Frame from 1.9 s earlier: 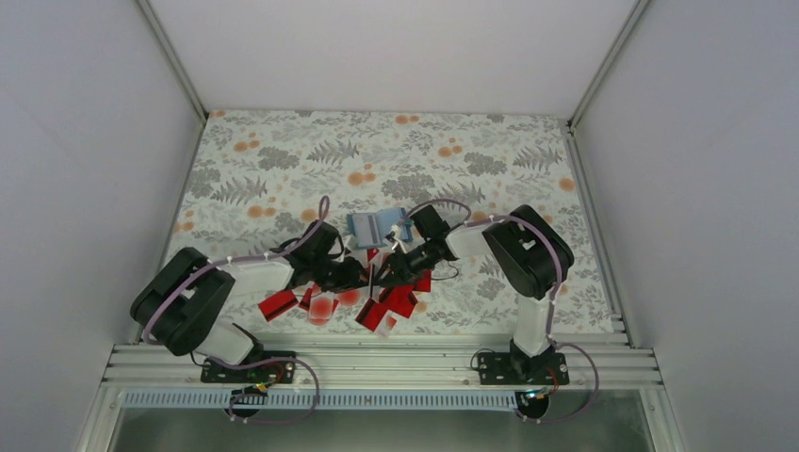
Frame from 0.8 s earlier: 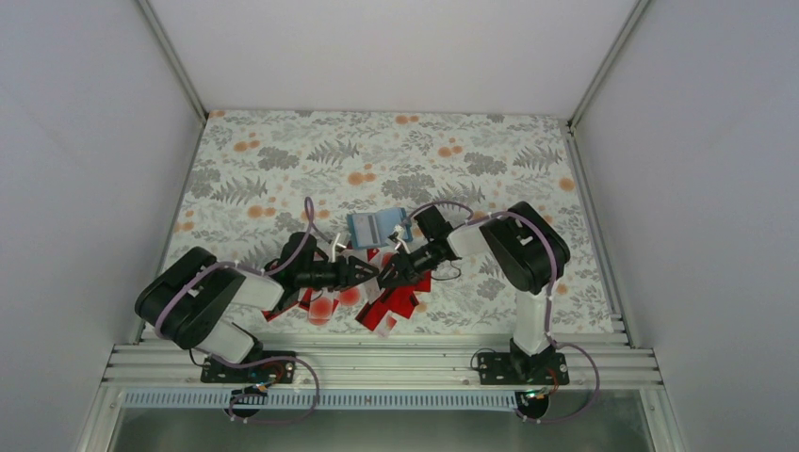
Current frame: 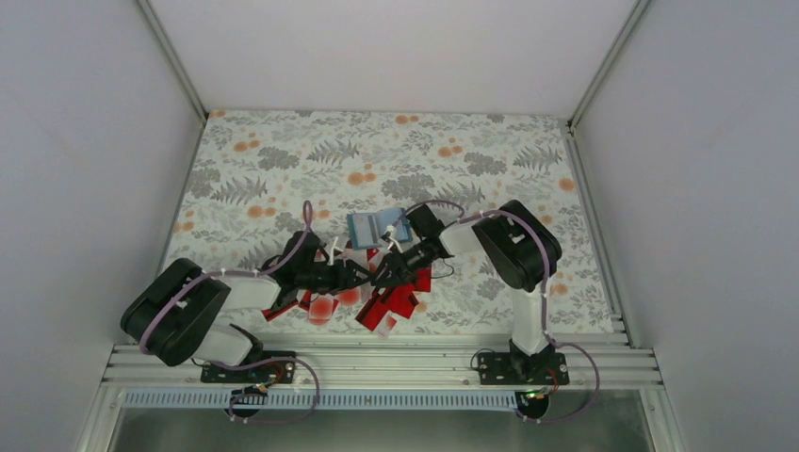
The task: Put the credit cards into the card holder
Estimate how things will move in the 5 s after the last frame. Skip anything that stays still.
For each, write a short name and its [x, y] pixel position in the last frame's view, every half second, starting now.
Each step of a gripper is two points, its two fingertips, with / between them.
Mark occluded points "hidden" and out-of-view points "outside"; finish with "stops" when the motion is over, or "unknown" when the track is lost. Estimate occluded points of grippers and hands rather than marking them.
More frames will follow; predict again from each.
white card with black stripe: [366, 288] [362, 288] [358, 286] [356, 287] [358, 275] [361, 248] [367, 220] [370, 217] [371, 221] [372, 227] [373, 230]
robot's left gripper: [361, 281]/[372, 276] [359, 283]/[371, 279] [353, 282]/[363, 279] [351, 284]/[359, 282] [355, 282]/[355, 281] [352, 255]/[352, 255] [365, 215]/[366, 215] [363, 211]/[364, 211] [369, 218]/[369, 218] [371, 222]/[371, 222] [371, 231]/[371, 230]
robot's right gripper: [371, 284]/[376, 286] [364, 284]/[370, 286] [360, 285]/[366, 287] [357, 285]/[363, 288] [358, 285]/[364, 287] [371, 255]/[378, 257] [403, 204]/[414, 208] [401, 207]/[410, 212] [400, 212]/[408, 217] stops

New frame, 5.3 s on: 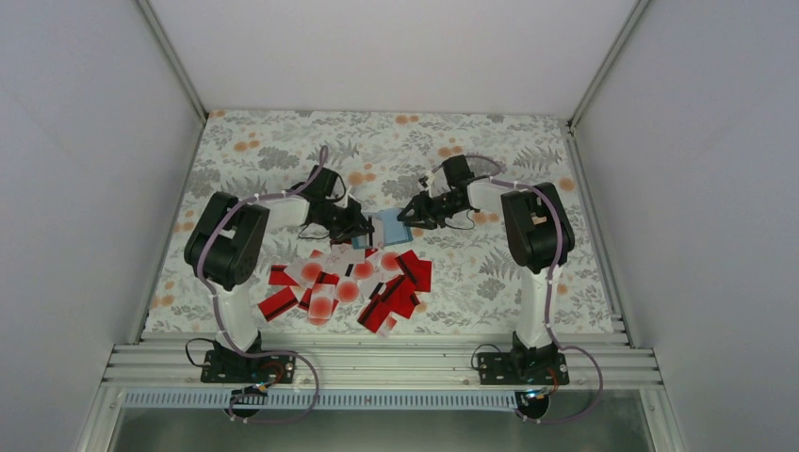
robot's left gripper: [373, 231]/[373, 230] [374, 231]/[375, 230] [377, 226]/[377, 226] [377, 225]/[377, 224] [377, 223]/[377, 223] [380, 222]/[380, 222] [383, 223]/[383, 223] [383, 227]/[389, 224] stops

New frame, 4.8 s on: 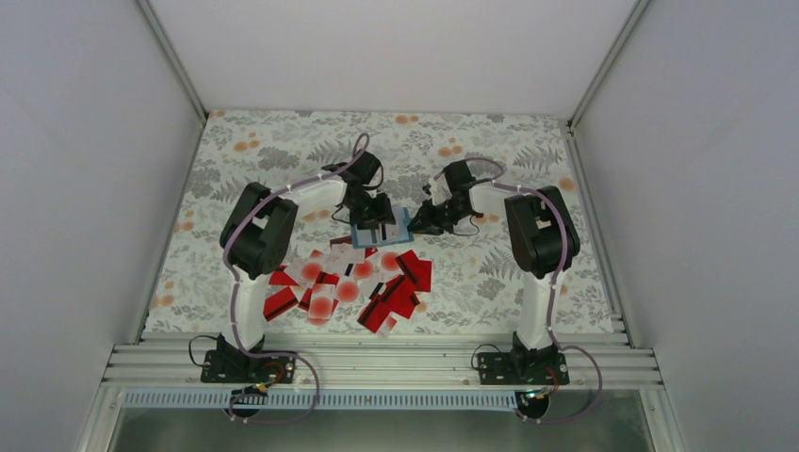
robot's left gripper: [378, 227]/[394, 223] [381, 228]/[395, 222] [381, 228]/[396, 222] [387, 222]/[401, 216] [379, 228]/[396, 222] [368, 227]/[383, 223] [357, 249]/[365, 248] [357, 248]/[364, 248] [358, 247]/[365, 247] [358, 247]/[365, 247] [362, 242]/[369, 241]
robot's right gripper: [409, 230]/[412, 231] [408, 230]/[412, 231] [408, 230]/[412, 231] [408, 230]/[412, 231] [409, 224]/[413, 226] [409, 213]/[414, 215] [398, 220]/[406, 223] [397, 225]/[404, 229] [399, 227]/[407, 230] [398, 230]/[406, 233] [393, 230]/[400, 234]

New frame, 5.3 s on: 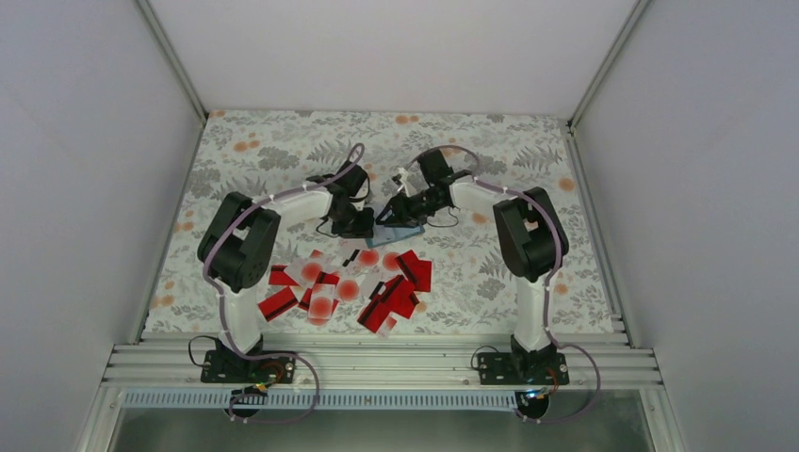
white card with red circles: [382, 320] [382, 320] [382, 320] [382, 320] [382, 320] [382, 320] [382, 319] [383, 318] [384, 316] [389, 311] [400, 302]
robot's left gripper: [365, 236]/[371, 235] [347, 226]/[356, 226] [343, 242]/[356, 243] [347, 277]/[359, 280] [350, 290]/[359, 292] [353, 303]/[363, 305] [357, 307]/[366, 310] [363, 310]/[371, 312] [367, 314]/[373, 315] [368, 314]/[374, 316] [362, 284]/[370, 287]
robot's right gripper: [377, 223]/[384, 225] [369, 213]/[377, 215] [399, 236]/[410, 236] [401, 274]/[416, 276] [383, 323]/[402, 331] [373, 335]/[389, 347] [378, 329]/[391, 341] [381, 330]/[390, 339] [384, 332]/[389, 336] [388, 324]/[389, 325] [403, 309]/[404, 310]

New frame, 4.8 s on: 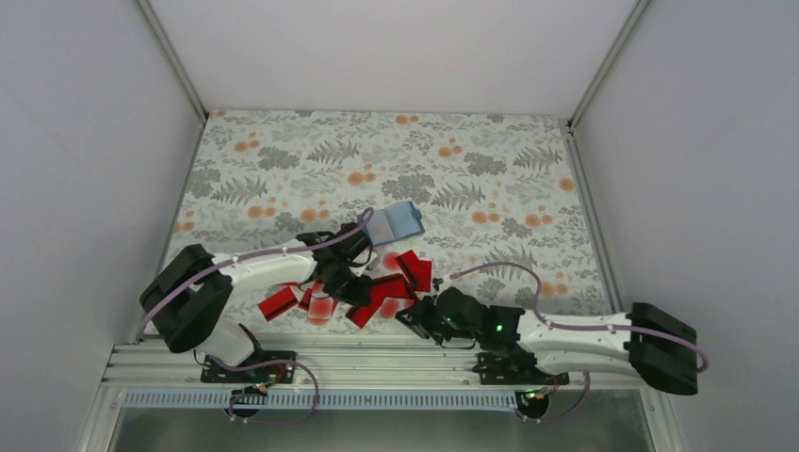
white card with red circles: [393, 307] [389, 269] [393, 234] [398, 222] [393, 218] [392, 216] [391, 217] [387, 216] [379, 213] [376, 215] [378, 220]
robot's left gripper: [362, 301]/[369, 304] [354, 244]/[374, 254] [341, 193]/[360, 202] [373, 184]/[380, 193] [388, 201]/[388, 206] [391, 209]/[391, 211] [392, 217]/[392, 217] [391, 214]/[391, 214] [380, 212]/[380, 212] [377, 214]/[378, 214] [381, 220]/[381, 220]
robot's right gripper: [397, 314]/[398, 315] [390, 280]/[391, 280] [404, 234]/[405, 234] [410, 219]/[410, 219] [407, 219]/[407, 219] [404, 217]/[404, 218] [403, 218]/[402, 218] [399, 201]/[406, 202] [414, 196]/[427, 203] [407, 192]/[420, 199] [406, 202]/[418, 209]

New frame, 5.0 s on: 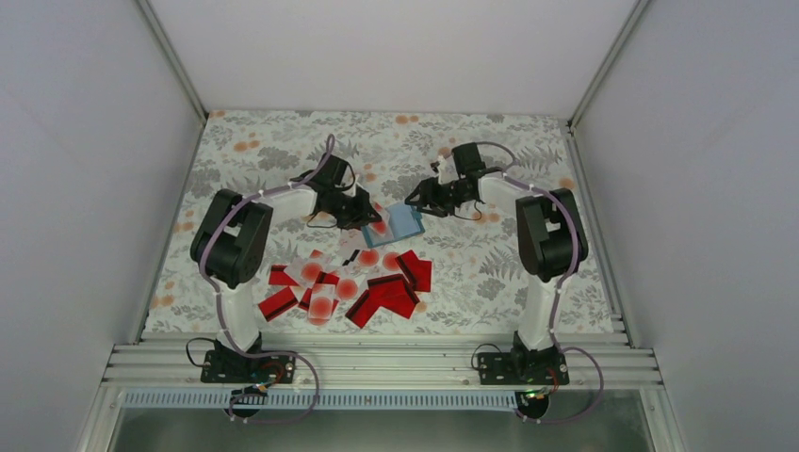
robot's left gripper: [380, 220]/[381, 220] [384, 222]/[384, 222] [386, 223]/[386, 222] [388, 218]/[389, 218] [389, 215]/[389, 215] [389, 214]/[389, 214] [390, 213]/[390, 212] stops
robot's right gripper: [406, 202]/[418, 209] [406, 208]/[416, 214] [406, 215]/[415, 221] [405, 221]/[413, 226] [405, 223]/[412, 229] [404, 225]/[411, 231] [401, 228]/[408, 233] [400, 229]/[407, 234] [400, 230]/[407, 235] [410, 234]/[420, 238] [416, 229]/[425, 233]

